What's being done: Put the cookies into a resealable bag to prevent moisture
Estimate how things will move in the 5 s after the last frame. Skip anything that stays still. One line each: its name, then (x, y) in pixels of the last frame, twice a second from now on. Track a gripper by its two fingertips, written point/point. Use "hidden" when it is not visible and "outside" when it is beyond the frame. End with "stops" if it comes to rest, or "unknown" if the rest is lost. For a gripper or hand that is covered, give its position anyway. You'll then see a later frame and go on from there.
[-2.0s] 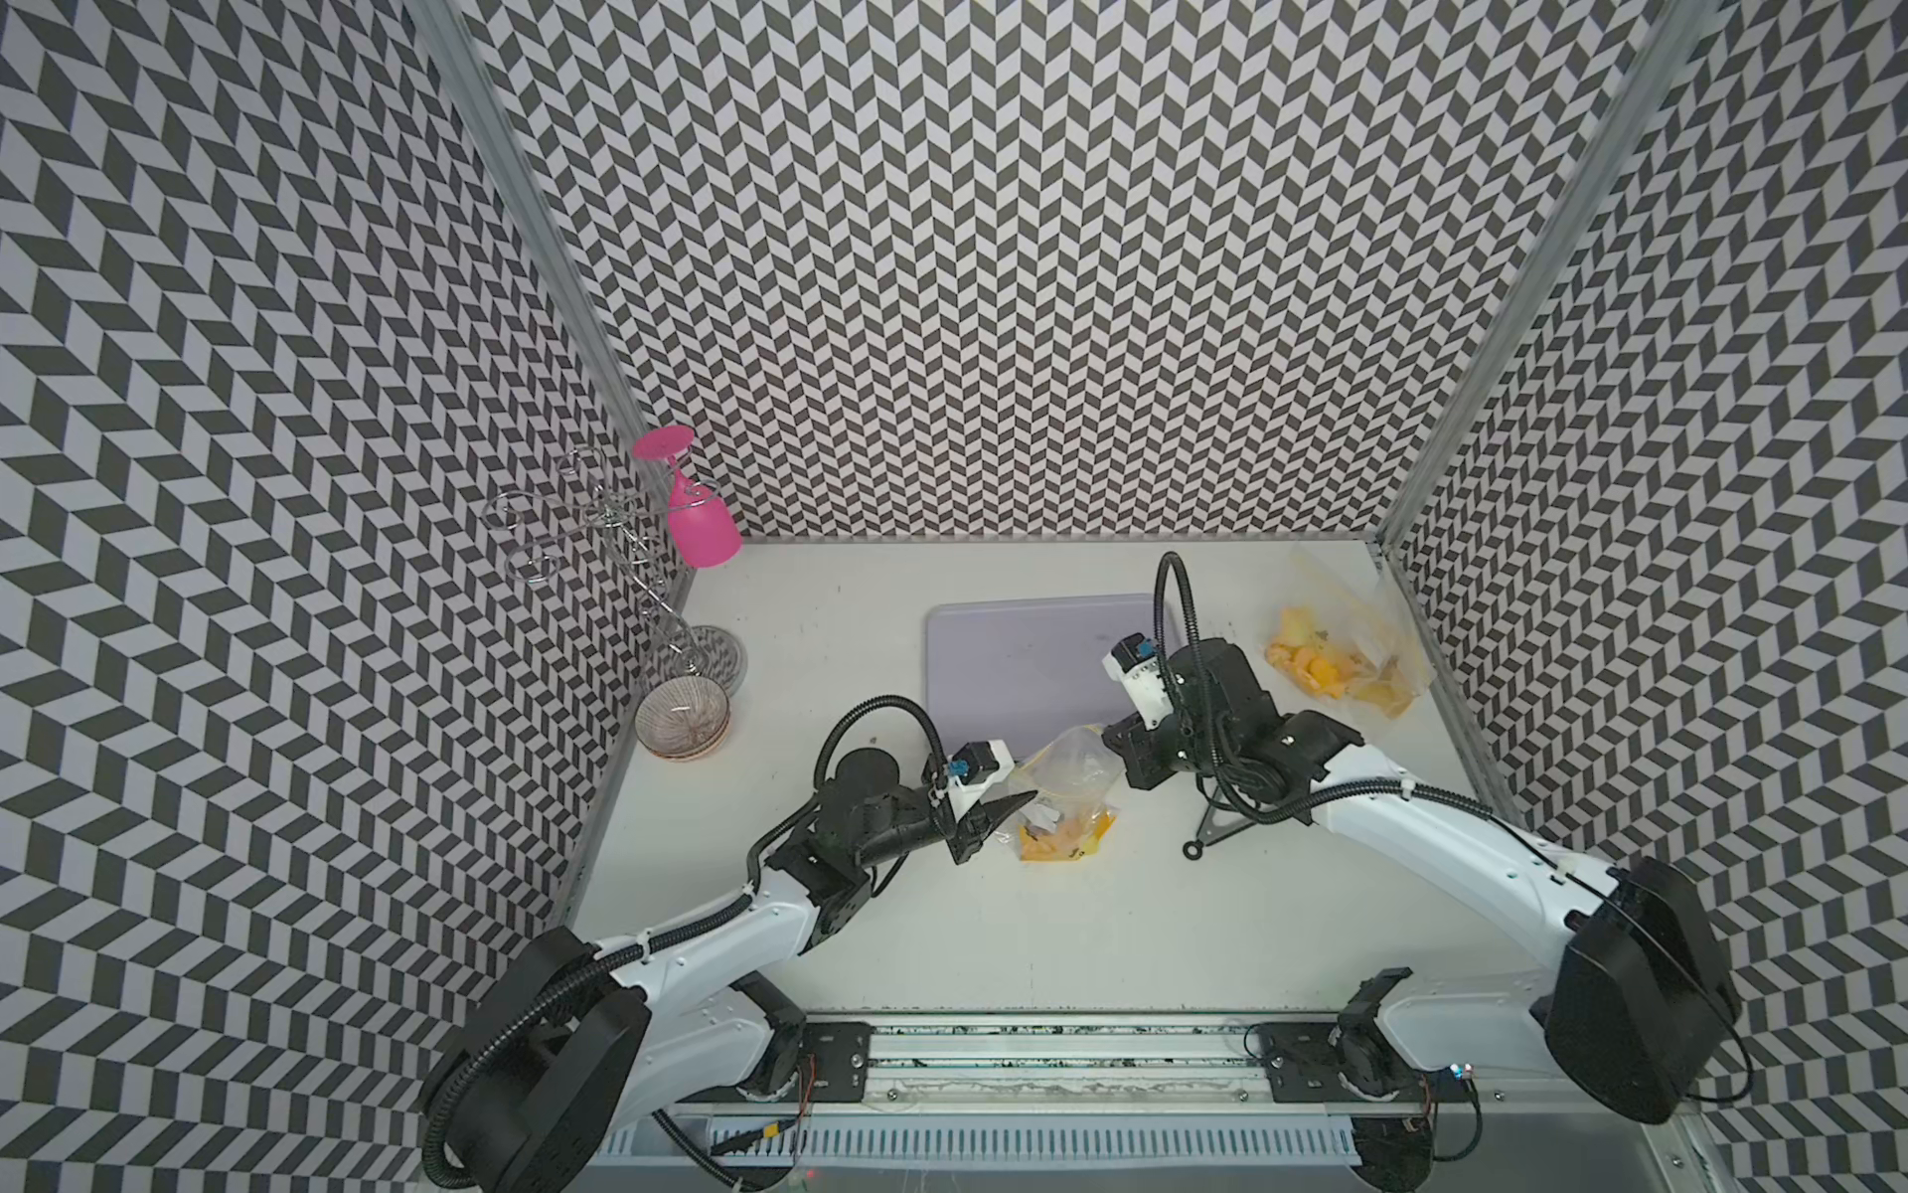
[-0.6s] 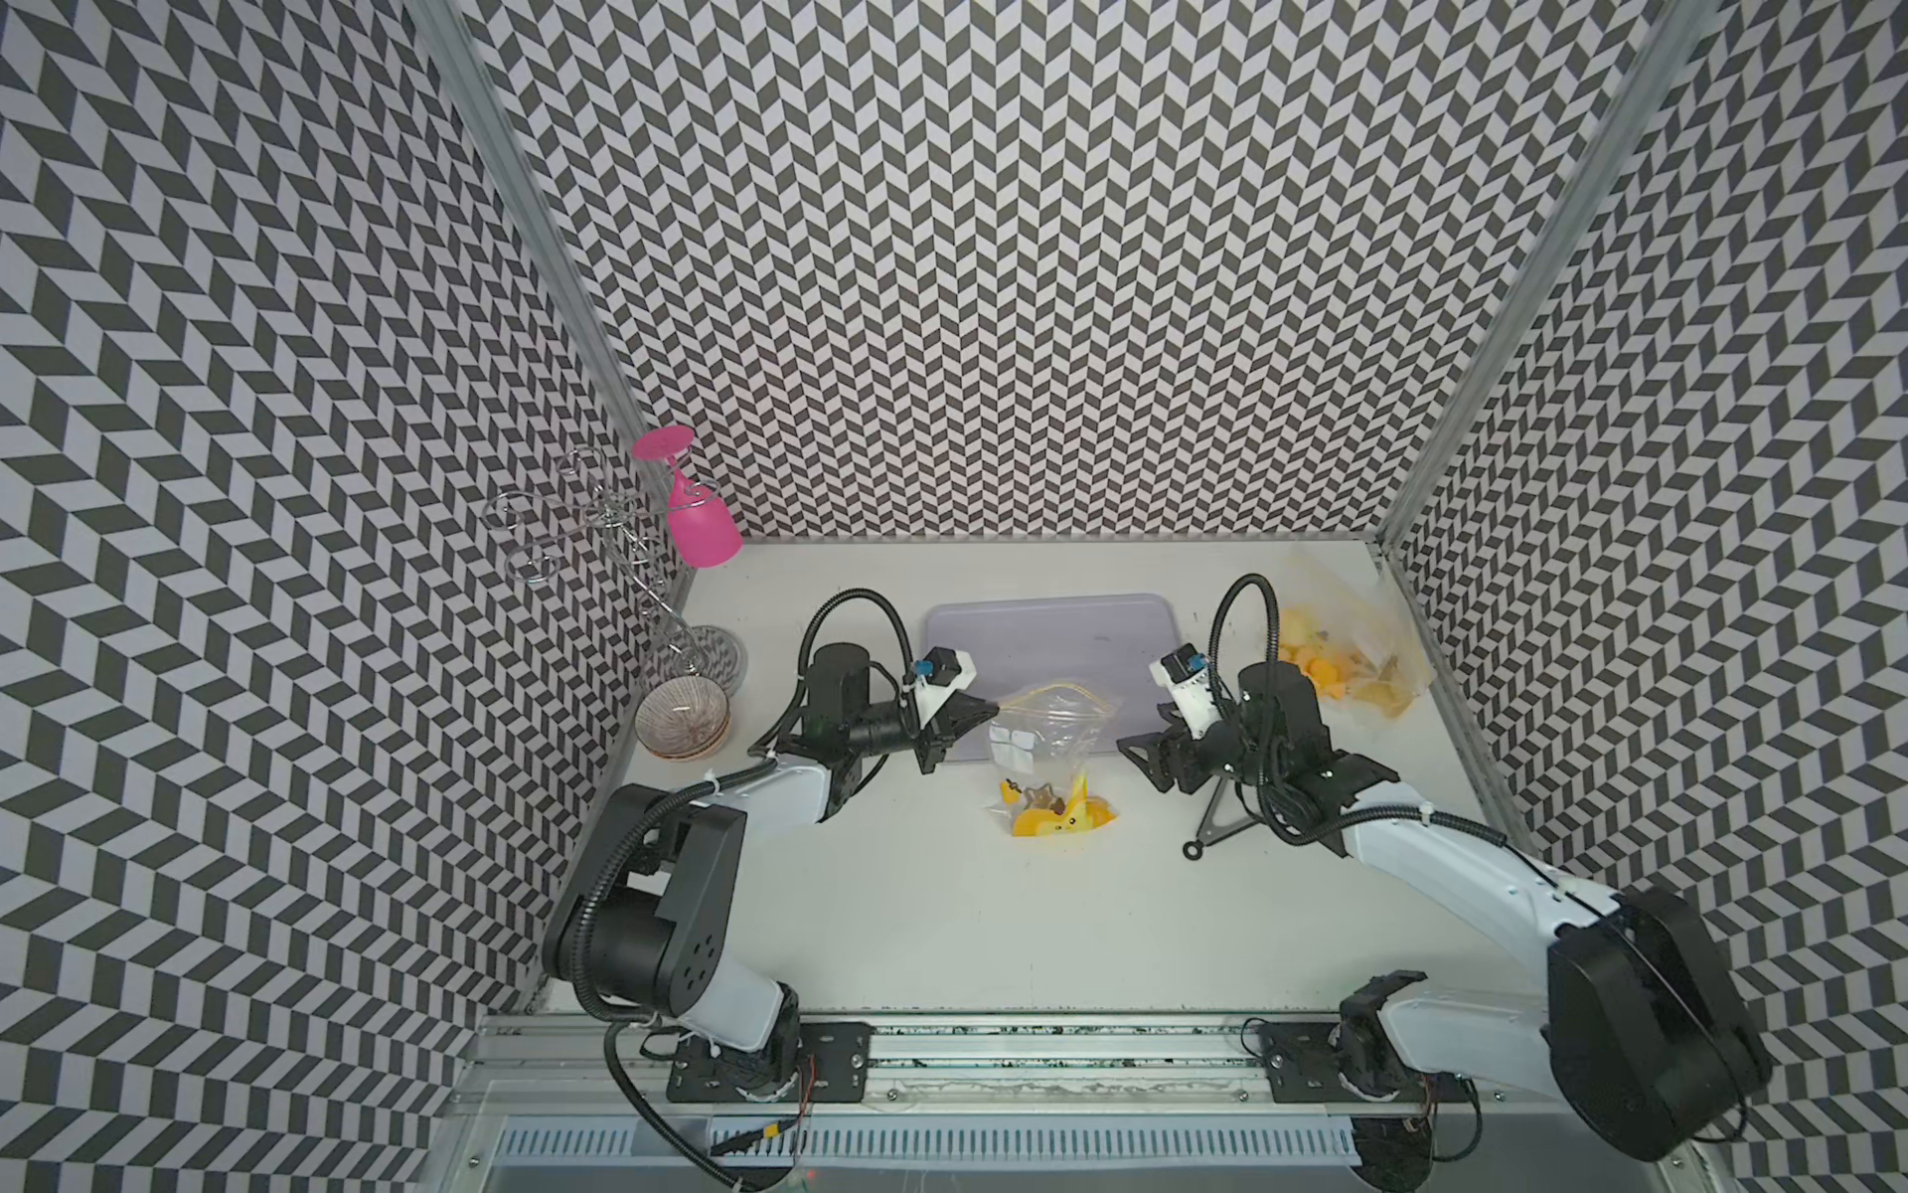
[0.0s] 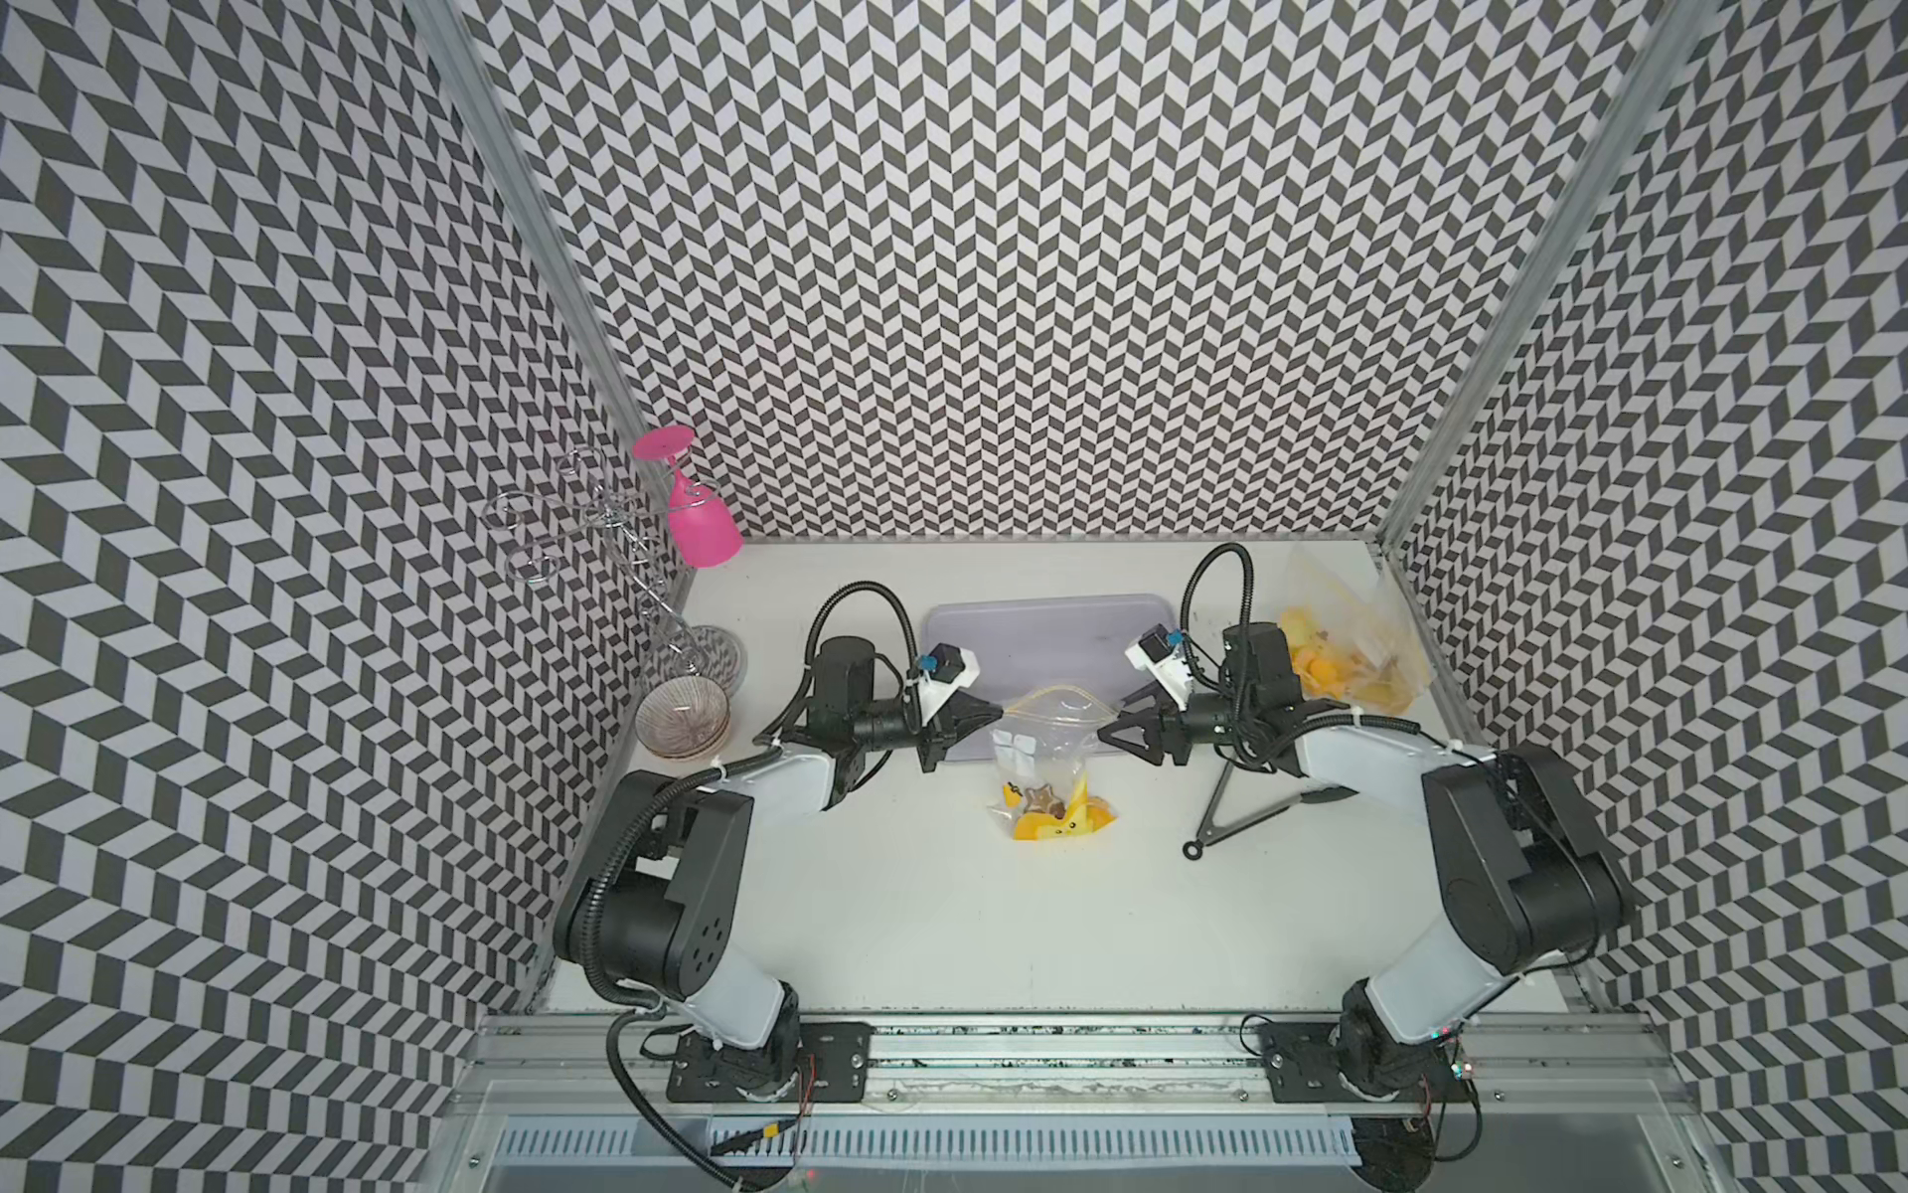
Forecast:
right gripper: (1115, 704)/(1097, 734) (1106, 719)/(1106, 725) (1141, 719)/(1136, 728) (1124, 692)/(1124, 698) (1122, 703)/(1124, 709) (1125, 706)/(1128, 712) (1123, 705)/(1126, 711) (1106, 717)/(1109, 723) (1088, 728)/(1091, 734) (1072, 725)/(1075, 731) (1055, 722)/(1058, 728)

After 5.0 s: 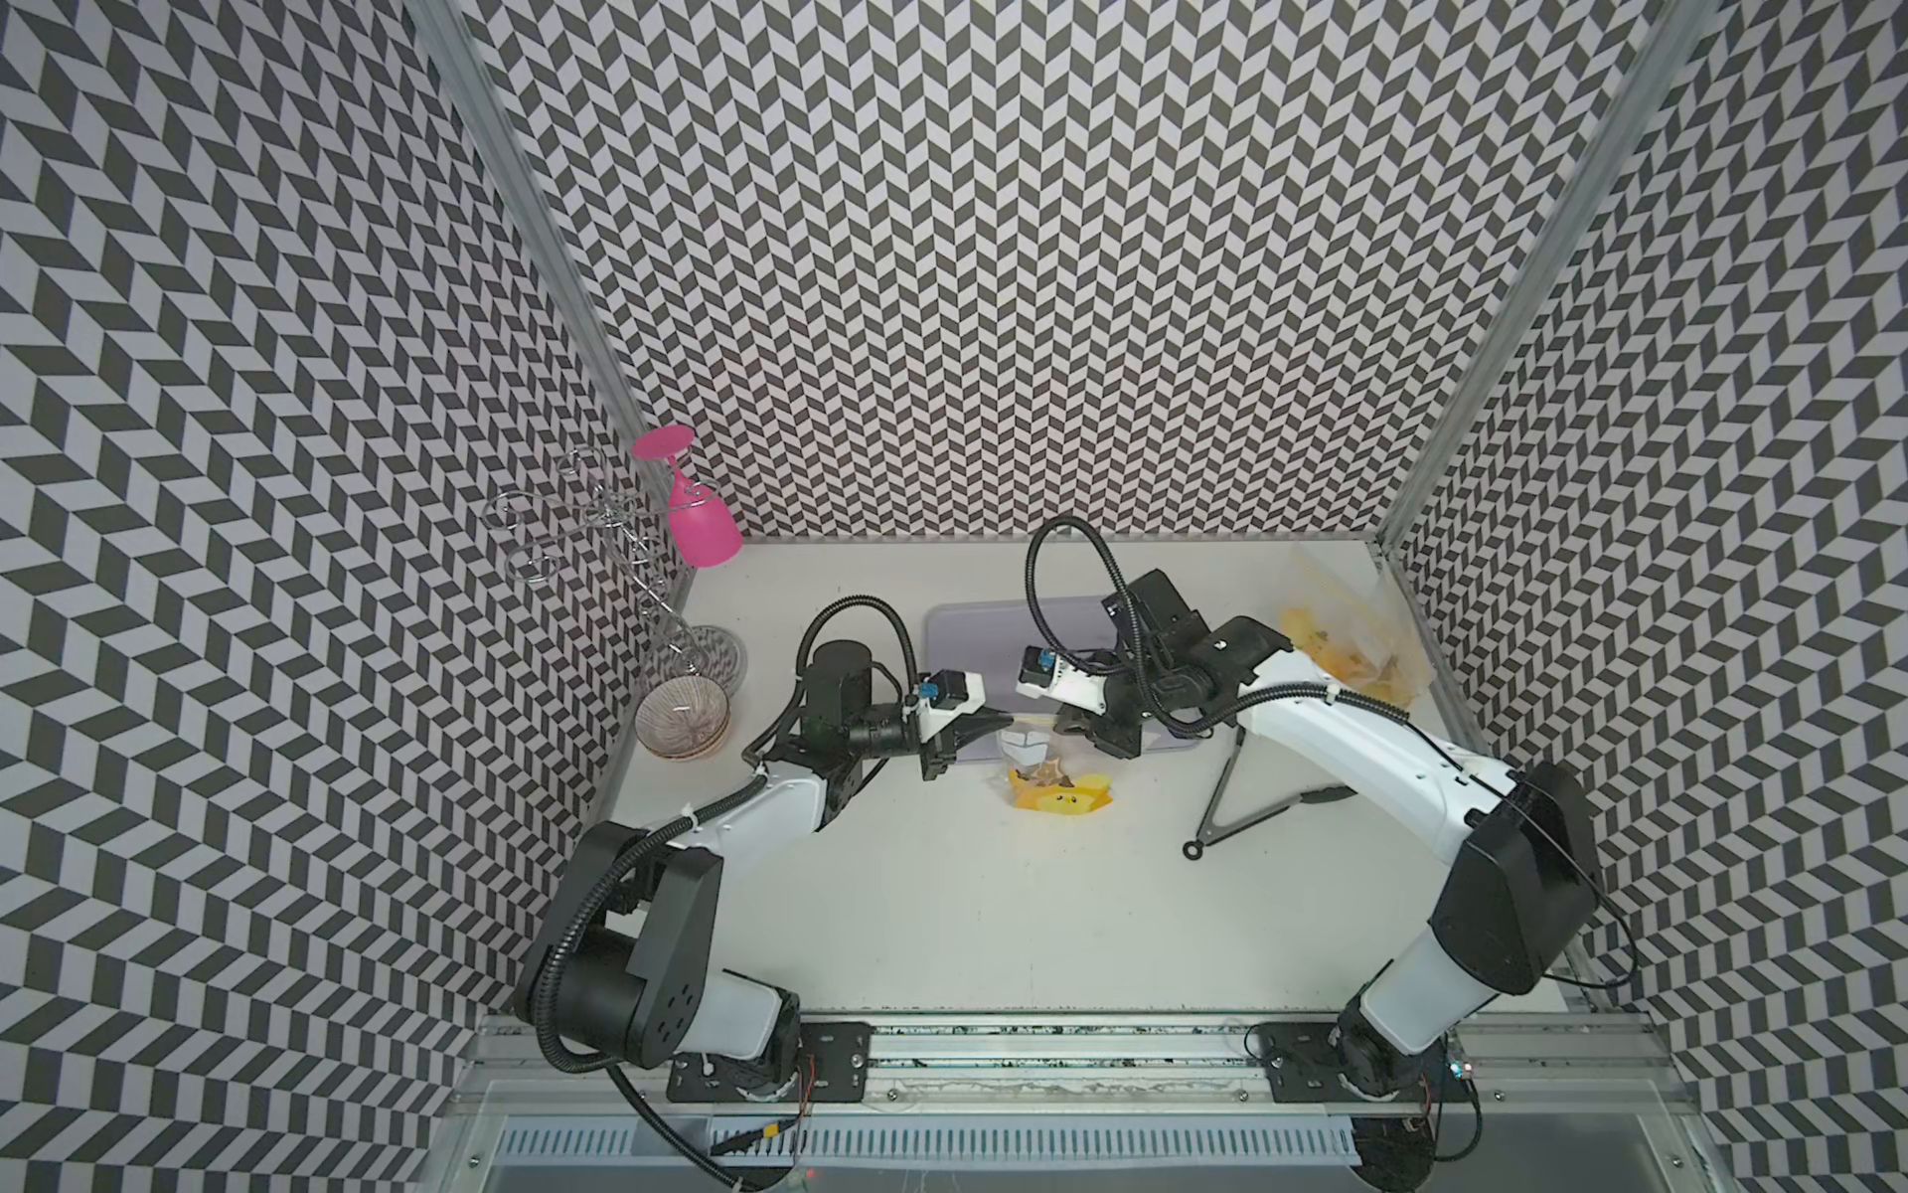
clear resealable bag with yellow cookies: (1058, 764) (1061, 764) (1064, 766) (1064, 767) (1065, 769) (1067, 766) (1067, 764) (1067, 761) (1067, 761) (1139, 667) (1254, 616)
left gripper: (1014, 716)/(1014, 722) (1014, 719)/(1014, 725) (1014, 721)/(1014, 727) (1014, 722)/(1014, 728) (1017, 725)/(1017, 731) (1017, 725)/(1017, 731) (1017, 725)/(1017, 731) (1017, 725)/(1017, 731) (1017, 722)/(1017, 728) (950, 636)/(995, 673) (924, 610)/(983, 650)
right gripper: (1055, 722)/(1058, 728) (1040, 719)/(1043, 725) (1021, 729)/(1024, 735) (1017, 731)/(1020, 737) (1039, 729)/(1042, 735) (1077, 720)/(1081, 726) (1114, 714)/(1117, 720) (1128, 720)/(1131, 726) (1075, 715)/(1078, 721) (1164, 622)/(1167, 628) (1266, 576)/(1269, 584)

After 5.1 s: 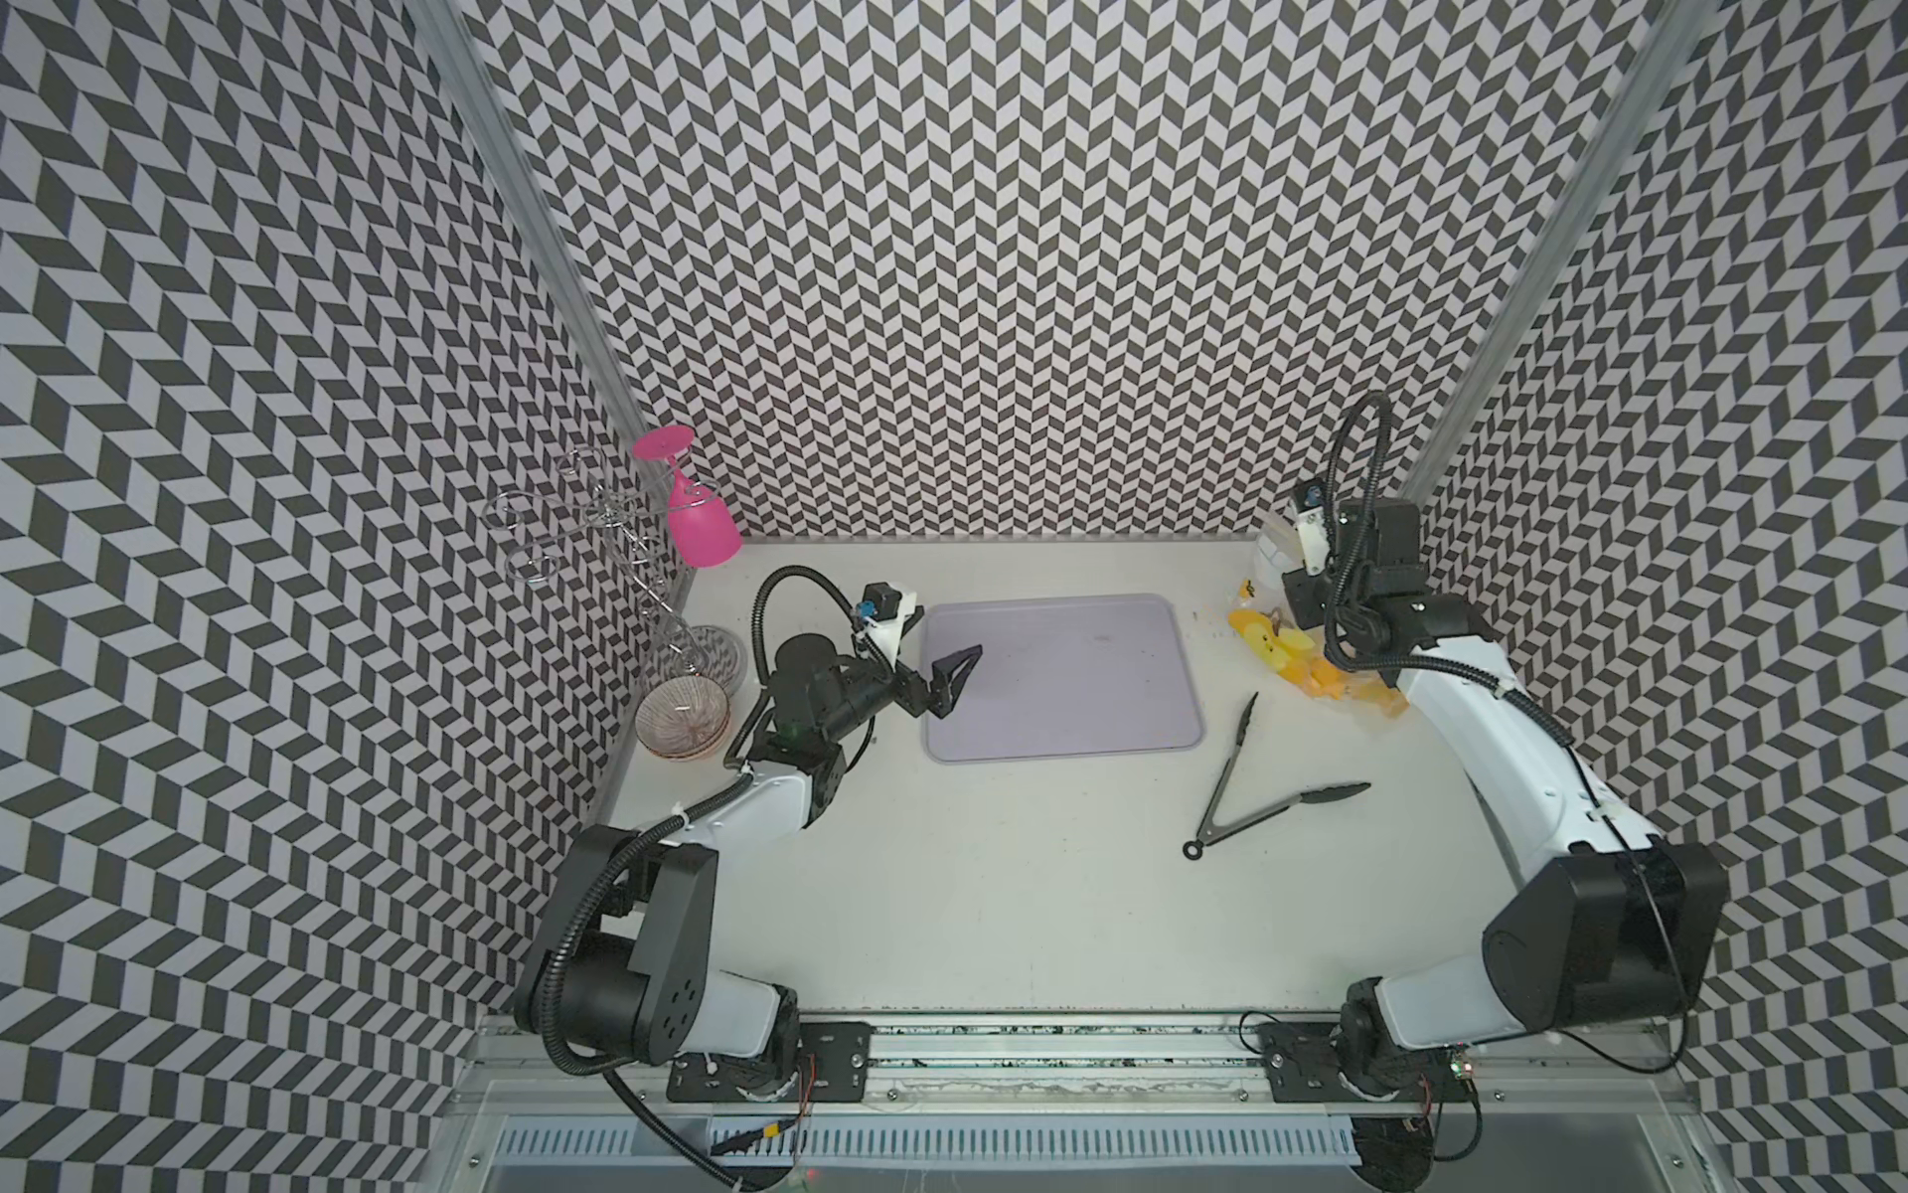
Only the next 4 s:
clear resealable bag with yellow cookies: (1279, 608) (1291, 661) stops
left gripper: (921, 608)/(981, 647) (834, 621)/(906, 635) (812, 655)/(874, 661) (805, 695)/(853, 698) (796, 674)/(850, 677) stops
right gripper: (1285, 570)/(1288, 579) (1305, 572)/(1323, 601) (1277, 626)/(1314, 641) (1237, 692)/(1294, 686) (1255, 680)/(1312, 680) stops

